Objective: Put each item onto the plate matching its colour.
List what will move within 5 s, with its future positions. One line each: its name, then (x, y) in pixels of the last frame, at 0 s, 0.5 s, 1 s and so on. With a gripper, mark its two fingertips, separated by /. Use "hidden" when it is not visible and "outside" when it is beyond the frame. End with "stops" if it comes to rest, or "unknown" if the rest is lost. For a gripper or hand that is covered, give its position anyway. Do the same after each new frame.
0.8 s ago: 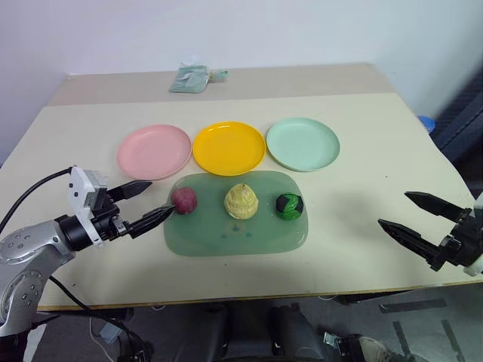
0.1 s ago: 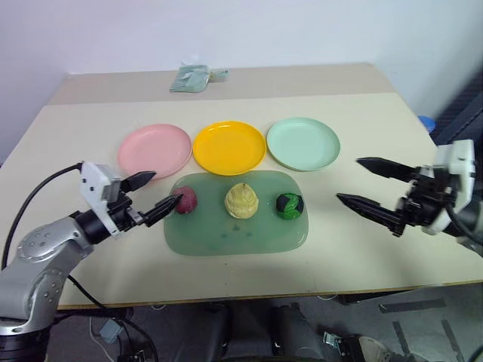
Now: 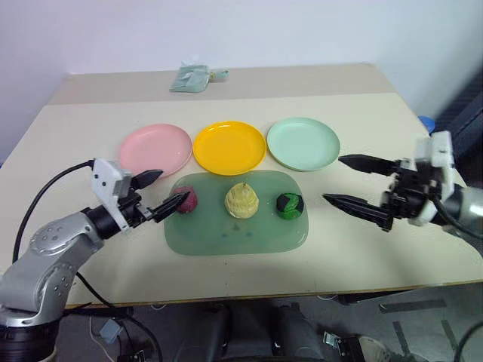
dark red fruit: (184, 200) (184, 198) (185, 195) (164, 173) (143, 151) (144, 150) (174, 150) (174, 141) (175, 145) (174, 148) (171, 149)
pale yellow pear: (241, 201) (241, 201) (241, 201) (241, 201) (241, 201) (241, 201) (241, 201) (241, 201) (239, 199) (231, 172) (223, 138)
left gripper: (164, 171)/(190, 192) (169, 176)/(197, 192) (179, 183)/(207, 194) (158, 162)/(181, 168) (137, 142)/(155, 143) (134, 140)/(157, 137) (177, 135)/(205, 138) (179, 187)/(192, 216) (180, 196)/(194, 227) (177, 200)/(194, 229) (168, 193)/(193, 213)
right gripper: (337, 158)/(322, 195) (303, 157)/(295, 194) (275, 155)/(272, 192) (272, 137)/(262, 172) (269, 118)/(252, 151) (263, 104)/(241, 136) (269, 121)/(248, 152) (239, 166)/(223, 195) (240, 175)/(226, 199) (235, 155)/(221, 175) (228, 122)/(210, 139)

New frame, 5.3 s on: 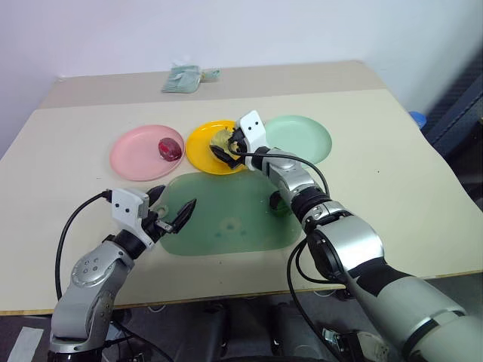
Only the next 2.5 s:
green and black ball: (284, 204) (283, 202) (281, 200) (281, 198) (284, 178) (300, 133)
left gripper: (165, 186)/(196, 199) (174, 190)/(201, 207) (185, 196)/(207, 219) (193, 207)/(210, 236) (195, 207)/(212, 237) (197, 186)/(224, 203)
right gripper: (229, 131)/(209, 146) (248, 147)/(228, 166) (266, 171)/(250, 195) (278, 185)/(261, 208) (282, 167)/(266, 180) (301, 123)/(283, 131)

